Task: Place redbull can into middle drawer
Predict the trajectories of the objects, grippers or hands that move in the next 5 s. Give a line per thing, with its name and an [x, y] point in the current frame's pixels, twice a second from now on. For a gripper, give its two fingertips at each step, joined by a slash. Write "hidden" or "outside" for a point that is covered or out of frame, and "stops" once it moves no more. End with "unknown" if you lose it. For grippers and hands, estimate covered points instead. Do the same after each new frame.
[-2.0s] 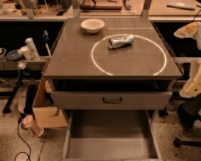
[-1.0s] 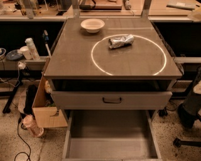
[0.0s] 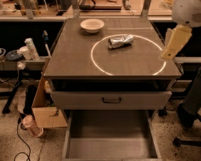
white robot gripper with yellow fingers: [160, 5]/[161, 59] [156, 5]/[156, 56] [155, 1]/[155, 51] [156, 0]/[156, 41] [157, 0]/[157, 34] [157, 0]/[157, 34] [156, 0]/[156, 34] [154, 0]/[155, 35] [152, 0]/[153, 33] [145, 0]/[148, 32] [141, 0]/[144, 32]

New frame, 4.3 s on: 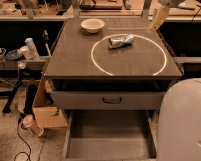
white robot gripper with yellow fingers: [147, 0]/[149, 32] [143, 0]/[146, 32] [138, 0]/[142, 34] [134, 1]/[138, 37] [130, 4]/[135, 40] [129, 8]/[135, 42] [126, 11]/[132, 44] [122, 14]/[128, 46] [117, 19]/[124, 50] [113, 23]/[120, 52] [113, 26]/[119, 51]

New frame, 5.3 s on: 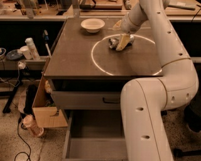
dented silver Red Bull can: [121, 42] [120, 40] [120, 39] [119, 38] [119, 36] [120, 34] [121, 32] [124, 31] [126, 31] [133, 27] [136, 26]
white robot gripper with yellow fingers: [113, 29]/[117, 50] [113, 36]/[115, 45] [112, 36]/[114, 44] [112, 35]/[114, 43] [111, 32]/[113, 41] [113, 30]/[115, 40] [114, 27]/[116, 38] [117, 26]/[119, 37] [119, 25]/[122, 36] [126, 21]/[128, 33] [129, 19]/[131, 32]

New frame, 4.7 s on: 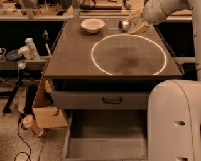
dented silver Red Bull can: [133, 27] [138, 25] [144, 21] [149, 20] [149, 25] [150, 22] [156, 26] [160, 36] [159, 49] [157, 57] [157, 69]
white robot gripper with yellow fingers: [126, 21]/[128, 33] [131, 18]/[133, 31] [137, 14]/[139, 28] [141, 11]/[143, 27] [140, 16]/[141, 33] [140, 14]/[142, 31] [146, 17]/[148, 36] [150, 26]/[152, 45] [149, 40]/[151, 59] [146, 48]/[148, 67] [146, 60]/[147, 79]

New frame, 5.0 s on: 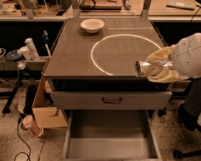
dented silver Red Bull can: [157, 69] [155, 78] [152, 88] [148, 100] [143, 110] [139, 115] [135, 116] [133, 118] [130, 120] [127, 121] [125, 124]
white robot gripper with yellow fingers: [146, 60]/[147, 79] [144, 69]/[146, 88] [141, 79]/[144, 98] [136, 91]/[139, 110] [132, 101]/[135, 119] [128, 107]/[130, 123] [123, 108]/[126, 124] [121, 111]/[124, 127] [119, 113]/[121, 128] [117, 115]/[119, 129] [115, 118]/[118, 131]

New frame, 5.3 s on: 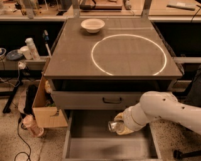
dented silver Red Bull can: [124, 125] [123, 128] [121, 134] [120, 136] [120, 139] [120, 140] [118, 141] [118, 141] [118, 141] [117, 145] [114, 150]
white robot gripper with yellow fingers: [114, 119]/[117, 132] [114, 122]/[117, 135] [112, 128]/[116, 141] [111, 130]/[114, 143] [111, 133]/[114, 146] [111, 135]/[114, 147] [111, 136]/[113, 148] [111, 136]/[113, 148] [111, 136]/[113, 148] [111, 135]/[115, 153] [111, 126]/[119, 160]

